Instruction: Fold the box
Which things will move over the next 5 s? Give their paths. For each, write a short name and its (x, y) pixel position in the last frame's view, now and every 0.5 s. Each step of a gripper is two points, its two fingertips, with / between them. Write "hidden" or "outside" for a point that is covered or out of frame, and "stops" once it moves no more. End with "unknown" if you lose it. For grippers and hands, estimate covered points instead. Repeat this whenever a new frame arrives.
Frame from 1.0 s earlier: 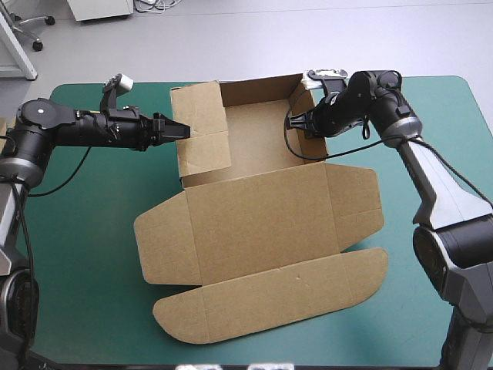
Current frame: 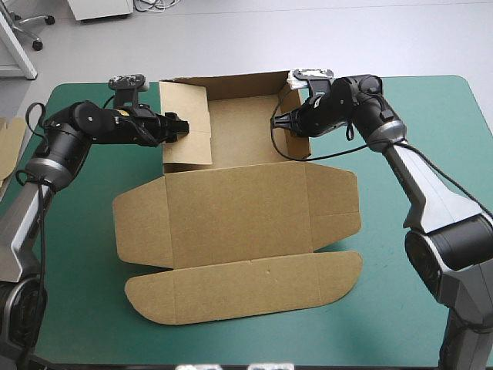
brown cardboard box: (238, 203) (242, 208) (246, 214) (250, 216) (253, 218) (256, 217) (250, 219) (245, 222) (244, 230) (250, 240) (252, 245)
left gripper: (186, 129)/(189, 126) (178, 135)/(188, 132) (170, 141)/(186, 137) (166, 142)/(187, 139) (169, 143)/(190, 144) (172, 143)/(194, 143) (169, 144)/(187, 144) (167, 145)/(179, 145) (167, 153)/(177, 152) (171, 163)/(181, 163) (174, 167)/(184, 166)
right gripper: (290, 133)/(297, 132) (291, 135)/(299, 134) (293, 137)/(300, 135) (295, 137)/(303, 135) (298, 139)/(306, 137) (300, 136)/(307, 135) (300, 142)/(308, 141) (301, 148)/(309, 147) (301, 154)/(308, 153) (303, 162)/(311, 161) (307, 167)/(315, 165)

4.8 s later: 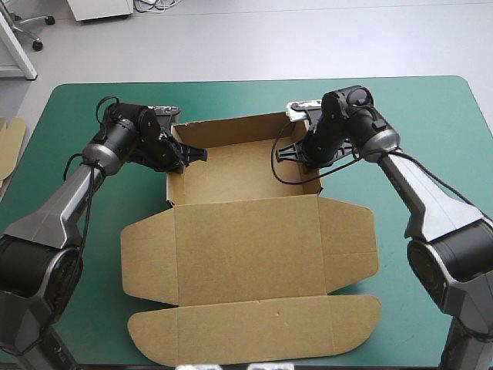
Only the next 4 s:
brown cardboard box: (250, 245) (256, 244) (256, 252) (254, 259) (253, 261) (253, 261) (254, 260) (259, 258) (260, 257)
left gripper: (171, 167)/(181, 166) (179, 167)/(189, 166) (182, 173)/(192, 173) (184, 179)/(193, 180) (183, 181)/(193, 182) (183, 181)/(193, 182) (183, 182)/(195, 183) (179, 183)/(203, 187) (178, 183)/(205, 187)
right gripper: (304, 167)/(312, 166) (310, 167)/(318, 165) (310, 175)/(318, 174) (309, 182)/(317, 182) (308, 184)/(316, 183) (308, 184)/(316, 183) (307, 184)/(317, 182) (300, 183)/(324, 179) (300, 181)/(327, 176)

